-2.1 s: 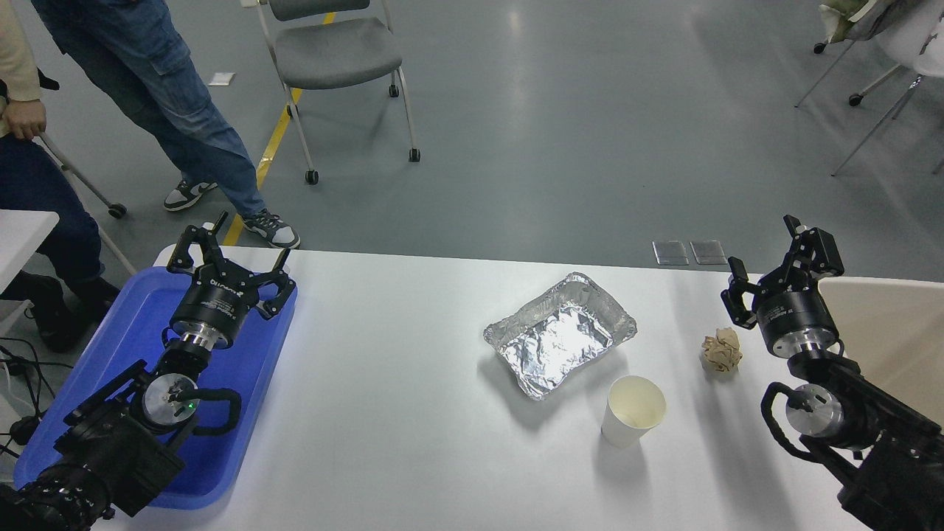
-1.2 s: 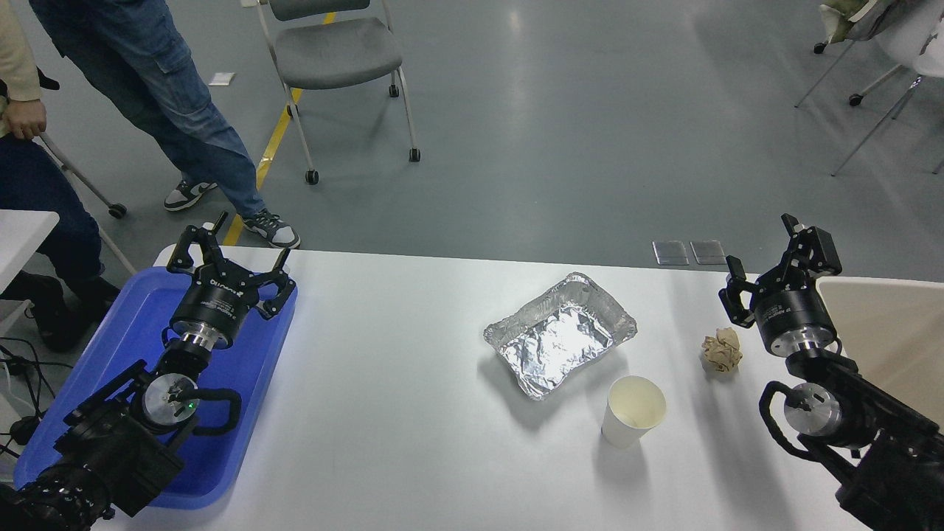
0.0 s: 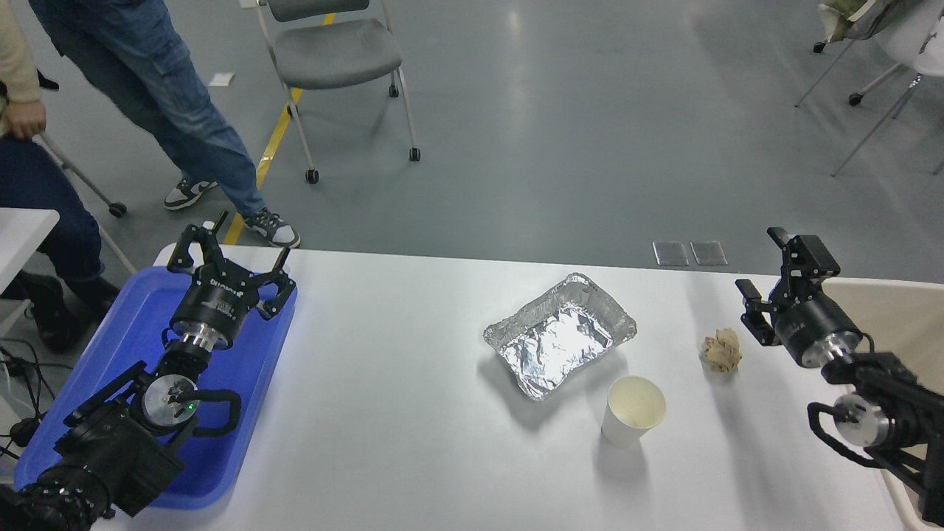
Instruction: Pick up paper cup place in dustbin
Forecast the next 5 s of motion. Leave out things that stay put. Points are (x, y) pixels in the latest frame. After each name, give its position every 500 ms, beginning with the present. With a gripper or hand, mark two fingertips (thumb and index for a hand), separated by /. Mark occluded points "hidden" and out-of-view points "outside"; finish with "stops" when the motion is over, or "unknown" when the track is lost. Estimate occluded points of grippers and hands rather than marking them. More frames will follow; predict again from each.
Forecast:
human hand on the right: outside outside (184, 13)/(177, 23) (195, 27)/(185, 40) (130, 75)/(142, 90) (179, 72)/(193, 86) (194, 20)/(215, 9) outside outside outside outside
robot's right gripper: (754, 236)/(736, 284) (731, 249)/(752, 292) (698, 299)/(748, 330) (718, 310)/(789, 310) (704, 293)/(779, 283) (671, 317)/(742, 308) (649, 374)/(713, 371) (635, 396)/(693, 392) (632, 405)/(686, 401) (655, 410)/(655, 410) (655, 414)/(655, 414)

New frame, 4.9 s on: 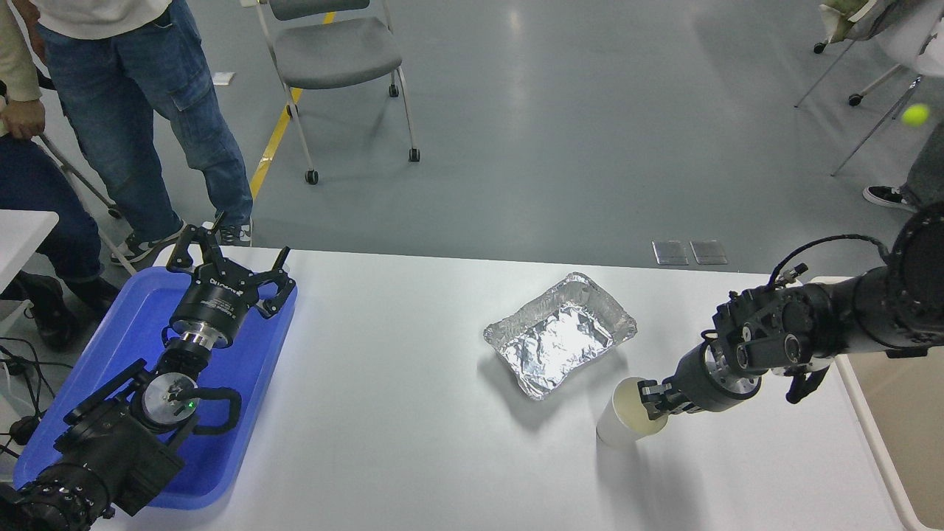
white paper cup: (631, 412) (646, 398) (691, 356) (727, 285) (776, 231) (859, 208) hidden hidden (940, 367) (941, 376) (942, 383)
robot's right gripper: (655, 414)/(655, 414) (673, 403)/(673, 403) (722, 364)/(722, 364) (762, 290)/(762, 290) (799, 211)/(799, 211) (905, 216)/(905, 216) outside outside outside outside outside

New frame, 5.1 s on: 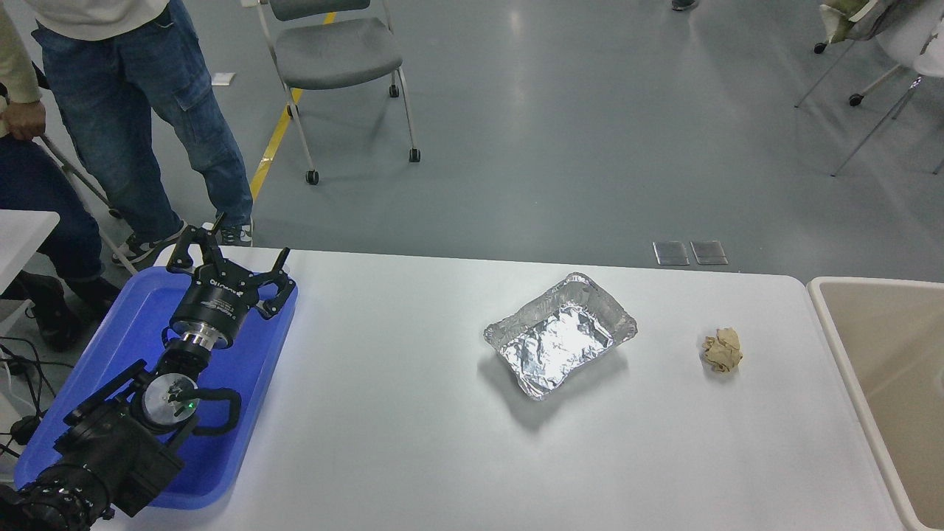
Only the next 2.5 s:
robot's right gripper: outside outside outside (935, 361)/outside (865, 344)/(936, 376) (793, 330)/(870, 347)

